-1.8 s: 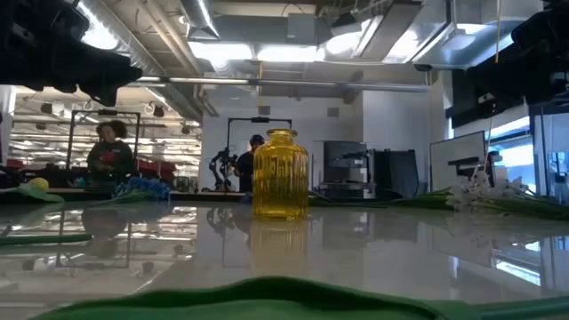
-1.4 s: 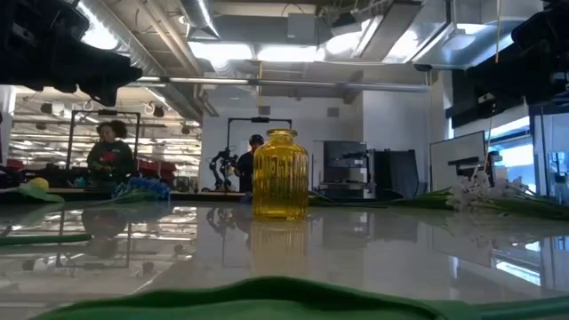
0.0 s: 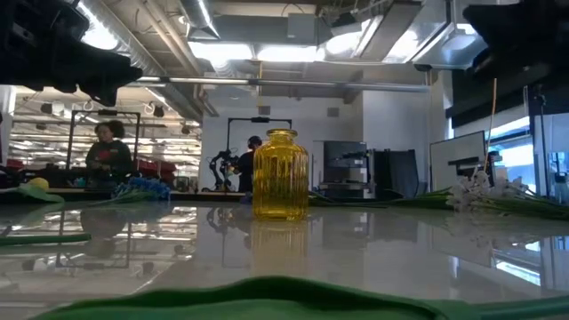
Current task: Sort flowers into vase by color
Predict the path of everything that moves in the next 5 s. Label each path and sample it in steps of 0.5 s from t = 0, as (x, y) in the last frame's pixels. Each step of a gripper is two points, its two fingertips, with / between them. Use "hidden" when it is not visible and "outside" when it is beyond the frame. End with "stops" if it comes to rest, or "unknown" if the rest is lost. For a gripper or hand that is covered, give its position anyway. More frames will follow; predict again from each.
white flower bunch: (514, 198) (514, 198) (514, 198) (514, 198) (514, 198) (514, 199) (513, 200) (512, 202) (409, 99) (320, 26) (291, 34)
robot's right gripper: (463, 15)/(463, 16) (381, 91)/(381, 92) (318, 146)/(330, 149) (295, 180)/(311, 180) (329, 209)/(345, 204) (394, 195)/(406, 187) (502, 198)/(522, 184) (537, 220)/(549, 209) (406, 138)/(409, 139) outside (286, 4)/(287, 7)

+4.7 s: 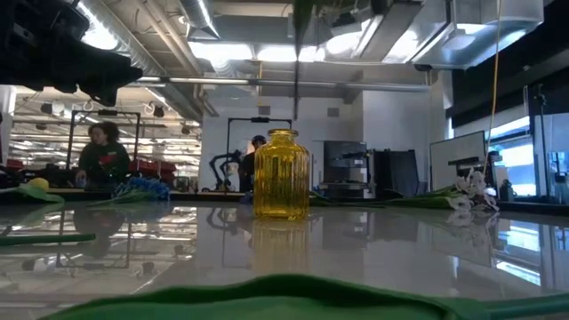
white flower bunch: (301, 22) (284, 43) (269, 53) (254, 53) stops
white flower bunch: (445, 196) (445, 196) (445, 196) (445, 196) (446, 197) (444, 198) (432, 160) (476, 115) (493, 113) (475, 153) (457, 193)
robot's right gripper: outside (281, 14)/(284, 18) (309, 33)/(319, 47) (408, 110)/(420, 103) (427, 190)/(439, 185) (435, 207)/(440, 203) (425, 160)/(425, 158) (477, 116)/(477, 116) (499, 112)/(498, 112) (491, 182)/(486, 181) (487, 161)/(440, 145)

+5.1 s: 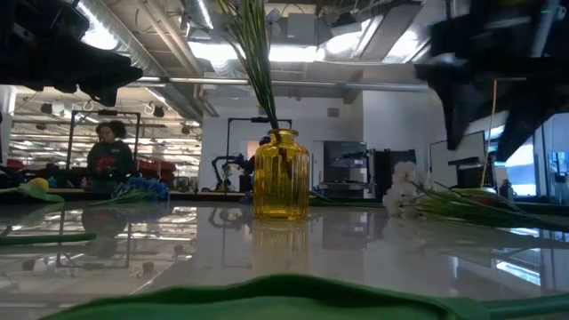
white flower bunch: (453, 201) (453, 201) (448, 201) (397, 174) (369, 69) (393, 37) (395, 21) (313, 28) (288, 39) (290, 50) (289, 60)
robot's right gripper: (493, 162)/(451, 151) (460, 189)/(487, 192) (454, 208)/(470, 210) (412, 184)/(413, 185) (373, 59)/(373, 59) outside outside outside outside (293, 24)/(293, 24) (292, 55)/(293, 60)

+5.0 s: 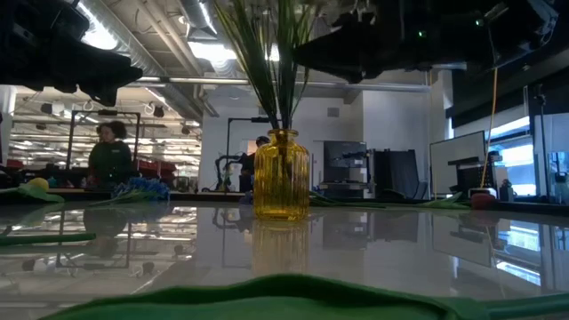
robot's left gripper: (140, 73)/(129, 64) (140, 73)/(129, 64) (140, 73)/(129, 64) (140, 73)/(129, 64) (140, 73)/(129, 64) (142, 58)/(131, 48) outside outside outside outside (56, 15)/outside
robot's right gripper: (292, 55)/(293, 60) (331, 80)/(328, 88) (375, 85)/(385, 85) (324, 168)/(335, 169) (310, 191)/(320, 192) (315, 160)/(324, 160) (365, 123)/(368, 119) (417, 47)/(405, 61) outside/(412, 23) outside (410, 103)/(318, 132)

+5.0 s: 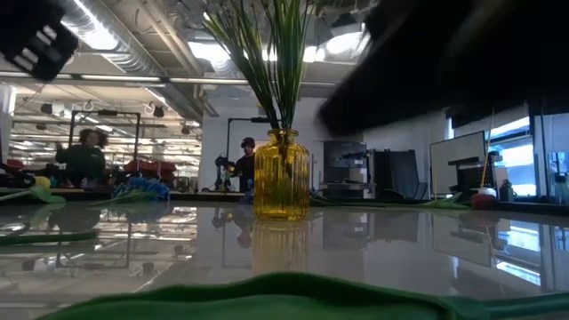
yellow tulip: (286, 302) (277, 296) (325, 273) (372, 250) (400, 236) hidden hidden (323, 53) (304, 53) (302, 62) (319, 58)
robot's left gripper: (56, 15)/outside (88, 40)/(59, 9) (104, 46)/(79, 18) (108, 40)/(85, 12) (108, 40)/(85, 11) (105, 43)/(81, 15) (88, 91)/(75, 78) (19, 160)/(19, 155) (1, 169)/(8, 169) (48, 171)/(68, 172) (63, 166)/(79, 170)
robot's right gripper: (410, 103)/(318, 132) outside/(384, 304) outside (566, 225)/(476, 208) (481, 262)/(473, 259) outside outside outside outside (297, 22)/(298, 33) outside/(316, 8)

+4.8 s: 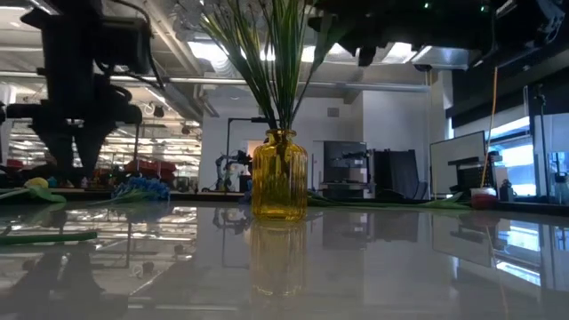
yellow tulip: (318, 58) (320, 58) (320, 58) (320, 58) (320, 58) (320, 58) (320, 58) (320, 58) (319, 58) (310, 66) (302, 73)
yellow tulip: (30, 191) (30, 191) (32, 192) (71, 173) (114, 146) (124, 50) hidden hidden (265, 22) (269, 37) (270, 54)
yellow glass vase: (280, 176) (280, 176) (280, 176) (280, 176) (280, 176) (280, 176) (280, 176) (280, 176) (280, 176) (273, 177) (267, 178)
robot's left gripper: (71, 170)/(90, 172) (54, 173)/(70, 178) (31, 187)/(46, 196) (36, 193)/(37, 193) (115, 142)/(116, 142) (106, 8)/(105, 7) outside outside outside outside outside
robot's right gripper: (307, 2)/(308, 24) outside outside outside outside/(368, 3) outside outside outside outside stops

